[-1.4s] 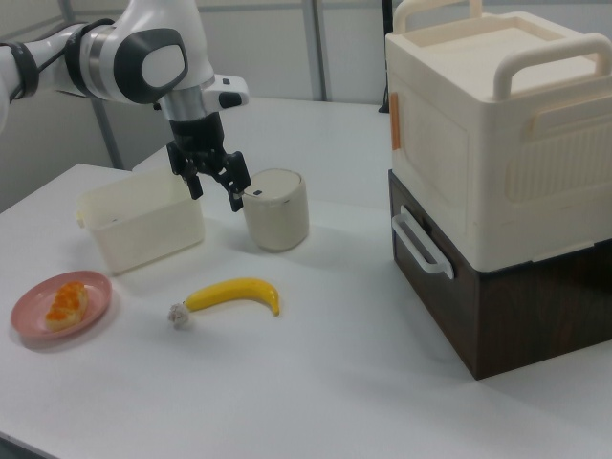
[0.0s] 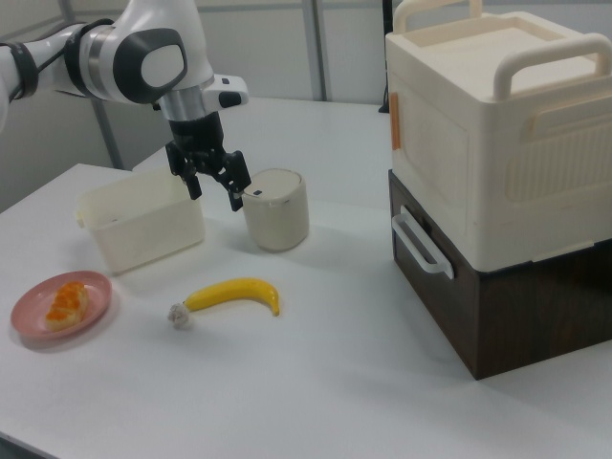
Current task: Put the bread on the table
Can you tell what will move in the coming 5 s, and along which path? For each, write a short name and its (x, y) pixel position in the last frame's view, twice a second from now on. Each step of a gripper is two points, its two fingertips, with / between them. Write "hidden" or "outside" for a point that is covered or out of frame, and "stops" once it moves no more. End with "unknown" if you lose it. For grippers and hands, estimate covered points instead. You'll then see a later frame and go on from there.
black two-finger gripper: (196, 197)/(237, 209) (187, 210)/(228, 221) (177, 223)/(218, 233) (168, 236)/(209, 245) (110, 246)/(155, 249) (70, 266)/(115, 266) (35, 287)/(81, 284) (35, 300)/(81, 297) (38, 307)/(81, 305) (48, 300)/(85, 304) (58, 294)/(88, 302)

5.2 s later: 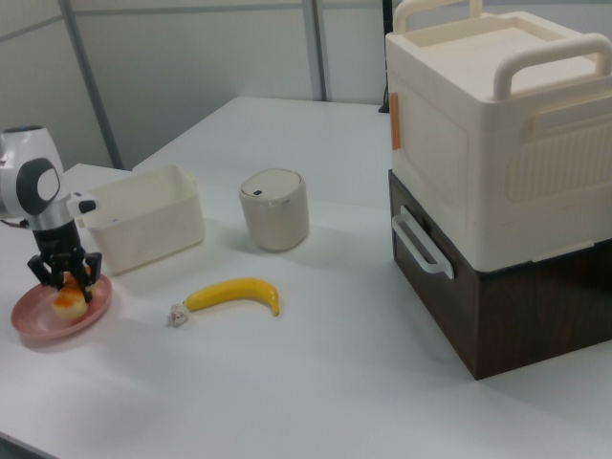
bread roll with orange topping: (74, 296) (114, 281) (155, 267) (196, 253) (232, 263) (266, 285) (295, 313) (296, 326) (301, 337) (310, 346) (314, 351)
black two-finger gripper: (61, 292)/(89, 301) (102, 277)/(129, 288) (143, 263)/(168, 274) (183, 248)/(208, 261) (220, 258)/(243, 272) (254, 278)/(276, 295) (283, 305)/(305, 325) (284, 317)/(306, 337) (282, 314)/(309, 334) (275, 296)/(312, 315) (254, 257)/(296, 274)

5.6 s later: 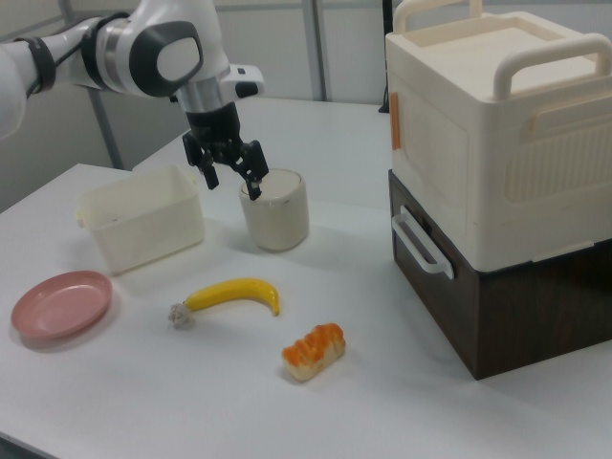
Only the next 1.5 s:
black two-finger gripper: (213, 187)/(255, 198) (185, 173)/(226, 185) (177, 162)/(218, 175) (171, 153)/(212, 166)

